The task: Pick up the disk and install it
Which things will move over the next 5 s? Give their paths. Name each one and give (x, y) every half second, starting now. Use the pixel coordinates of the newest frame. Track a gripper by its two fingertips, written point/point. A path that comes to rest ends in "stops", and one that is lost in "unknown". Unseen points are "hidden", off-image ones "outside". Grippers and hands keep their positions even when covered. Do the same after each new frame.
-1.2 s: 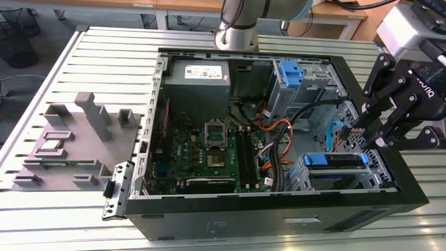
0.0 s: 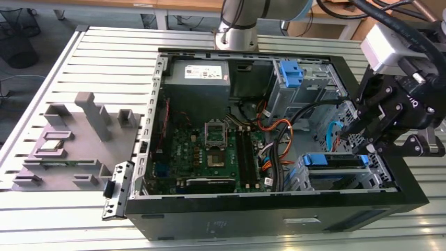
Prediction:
gripper: (353, 131)/(361, 151) (349, 134)/(357, 153) (347, 135)/(354, 154) (345, 137)/(353, 156) (345, 138)/(352, 157) (345, 137)/(352, 156) (346, 137)/(353, 156) (345, 136)/(353, 155) (346, 135)/(353, 154) stops

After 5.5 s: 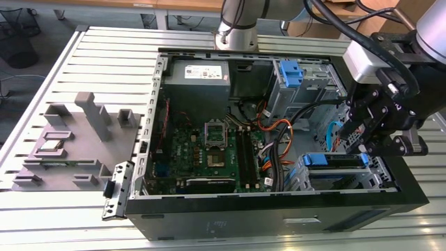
gripper: (347, 132)/(354, 150) (346, 131)/(354, 149) (346, 130)/(354, 149) (346, 129)/(354, 147) (346, 128)/(353, 146) (344, 124)/(351, 141) (342, 120)/(349, 138) (345, 119)/(352, 136) (349, 118)/(356, 135) (349, 120)/(357, 137) (350, 123)/(357, 139)

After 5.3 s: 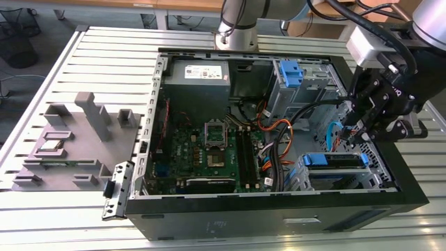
gripper: (350, 124)/(358, 141) (349, 127)/(357, 144) (349, 128)/(357, 145) (349, 128)/(356, 145) (348, 128)/(356, 145) (349, 130)/(357, 146) (349, 130)/(357, 146) (350, 132)/(356, 145) (352, 137)/(354, 140) stops

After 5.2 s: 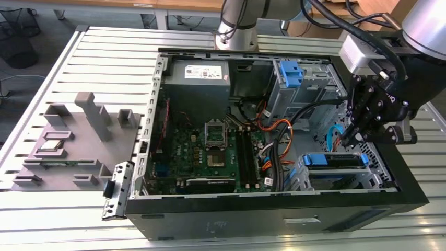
gripper: (350, 138)/(351, 141) (349, 140)/(350, 143) (350, 142)/(351, 145) (351, 144)/(352, 147) (351, 145)/(352, 148) (349, 146)/(351, 149) (347, 147)/(349, 150) (346, 147)/(347, 150) stops

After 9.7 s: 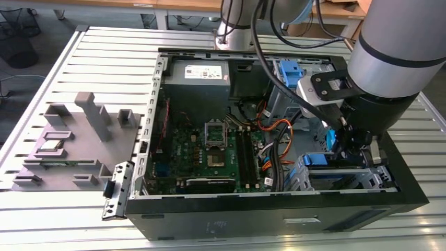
gripper: (340, 151)/(344, 157) (340, 149)/(344, 159) (341, 147)/(346, 157) (345, 143)/(350, 153) (348, 139)/(353, 149) (348, 138)/(354, 149) (345, 139)/(350, 149) (336, 140)/(341, 151) (327, 141)/(332, 151) stops

